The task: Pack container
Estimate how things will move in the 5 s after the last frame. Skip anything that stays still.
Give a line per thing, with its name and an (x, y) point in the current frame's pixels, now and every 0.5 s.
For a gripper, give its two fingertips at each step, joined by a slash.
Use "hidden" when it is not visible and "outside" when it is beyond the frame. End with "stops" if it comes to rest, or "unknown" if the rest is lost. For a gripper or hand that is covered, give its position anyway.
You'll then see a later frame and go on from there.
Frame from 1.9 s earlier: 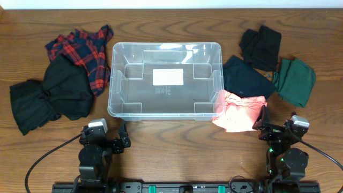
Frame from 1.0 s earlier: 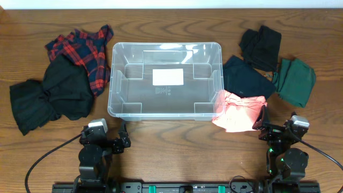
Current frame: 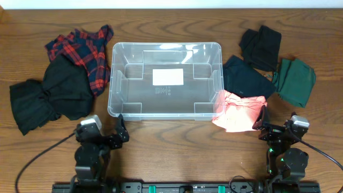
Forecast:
large black bundled garment: (53, 96) (53, 96) (53, 96) (53, 96) (53, 96) (53, 96) (57, 95) (19, 86) (119, 26) (154, 39) (162, 44)
robot's left gripper: (95, 121)/(120, 115) (79, 75)/(106, 62) outside/(14, 60) outside/(7, 105) (11, 131)/(21, 109) (18, 113)/(27, 98) (31, 108)/(31, 106) outside (88, 3)/(89, 2) (142, 12)/(143, 12) (150, 20)/(151, 19)

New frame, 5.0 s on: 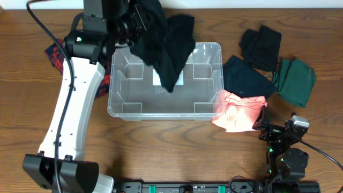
clear plastic bin: (166, 81) (166, 84) (165, 93) (165, 97) (142, 97) (117, 99) (111, 100) (116, 100) (140, 104) stops
large black bundled garment: (162, 44) (170, 66) (172, 86) (168, 99) (145, 104) (122, 106) (115, 107) (120, 108) (143, 110) stops
red and navy plaid garment: (83, 61) (82, 61) (81, 60) (80, 60) (76, 56) (71, 54) stops
robot's left gripper: (150, 20)/(151, 19) (161, 40)/(162, 40) (159, 67)/(159, 67) (136, 94)/(142, 88) (101, 91)/(114, 74) (65, 69)/(75, 52) (49, 75)/(58, 65) (53, 91)/(55, 88) (86, 80)/(89, 78) (73, 55)/(84, 50) (88, 73)/(101, 74)

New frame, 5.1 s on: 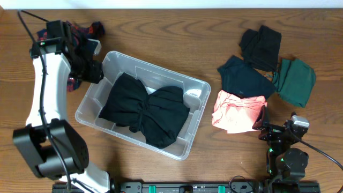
clear plastic bin: (143, 105) (145, 102) (147, 89) (148, 78) stops
large black bundled garment: (145, 110) (146, 108) (150, 96) (151, 85) stops
red and navy plaid garment: (69, 55) (69, 55) (69, 55) (69, 55) (69, 55) (69, 55) (69, 54) (68, 52) (68, 50) (77, 22) (147, 50)
robot's left gripper: (90, 74)/(102, 76) (99, 80)/(100, 80) (101, 75)/(102, 75) (94, 67)/(108, 65) (37, 43)/(58, 35) (22, 87)/(30, 72) (43, 81)/(49, 69) (63, 68)/(65, 66) (53, 53)/(54, 53) (65, 8)/(66, 7) (140, 52)/(141, 52)

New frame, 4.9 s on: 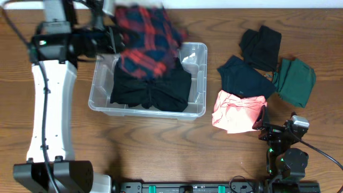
clear plastic bin: (148, 78) (148, 78) (148, 75) (147, 72) (147, 70) (146, 70) (145, 70) (143, 71) (142, 72) (141, 73) (139, 74)
large black bundled garment: (151, 85) (151, 85) (151, 82) (150, 79) (150, 77) (149, 77) (148, 76) (147, 77) (146, 78) stops
red and navy plaid garment: (148, 42) (141, 83) (138, 77) (135, 72) (133, 68) (134, 69) (134, 70) (132, 70) (130, 71) (129, 72) (128, 73)
robot's left gripper: (137, 40)/(138, 40) (124, 83)/(125, 82) (109, 69)/(113, 69) (101, 56)/(112, 52) (121, 66)/(131, 62) (126, 73)/(133, 70) (116, 88)/(124, 85) (101, 60)/(112, 54) (98, 69)/(110, 63) (116, 95)/(127, 92) (116, 100)/(126, 97)

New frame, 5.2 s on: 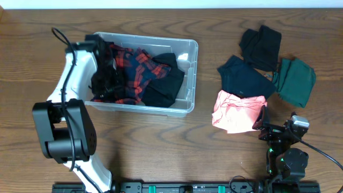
robot's left gripper: (113, 93)/(123, 90) (64, 62)/(80, 53) outside/(16, 64) stops
robot's right gripper: (264, 106)/(291, 112) (264, 106)/(291, 112) (264, 106)/(291, 112) (264, 106)/(291, 112) (264, 106)/(291, 112) (264, 106)/(291, 112) (257, 103)/(282, 104) (267, 66)/(296, 74) (293, 62)/(313, 80) (309, 87)/(322, 107) (300, 85)/(309, 98)

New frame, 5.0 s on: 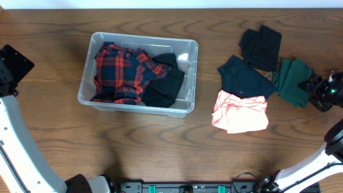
folded green garment: (295, 81) (295, 81) (294, 81) (294, 72) (246, 25) (171, 46) (168, 57) (160, 63) (168, 66) (171, 64) (171, 64)
robot's right gripper: (300, 85)/(309, 98) (300, 86)/(306, 94) (301, 82)/(305, 87) (301, 78)/(301, 78) (235, 18)/(236, 18) (177, 48)/(178, 48) (169, 52)/(169, 52) (164, 66)/(164, 66) (173, 57)/(182, 57) (208, 32)/(223, 33) (289, 40)/(303, 55)

